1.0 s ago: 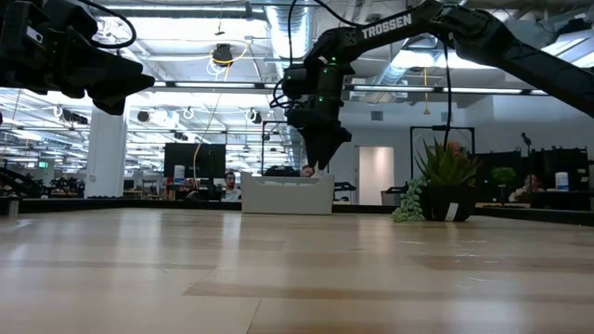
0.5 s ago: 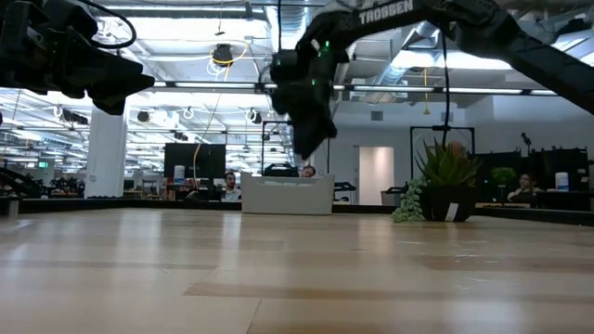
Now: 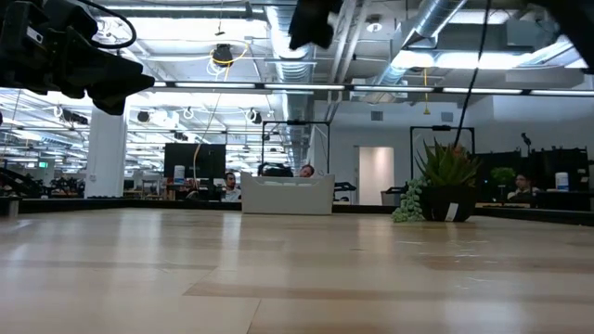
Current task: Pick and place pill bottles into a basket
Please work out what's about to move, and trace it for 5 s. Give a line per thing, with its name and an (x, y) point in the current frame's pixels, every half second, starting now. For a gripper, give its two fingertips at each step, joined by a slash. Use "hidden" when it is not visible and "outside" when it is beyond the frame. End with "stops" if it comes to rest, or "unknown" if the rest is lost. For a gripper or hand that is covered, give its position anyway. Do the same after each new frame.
robot's right gripper: (294, 38)/(293, 50) outside outside outside outside outside outside (502, 32)/(486, 42) (494, 64)/(480, 71) stops

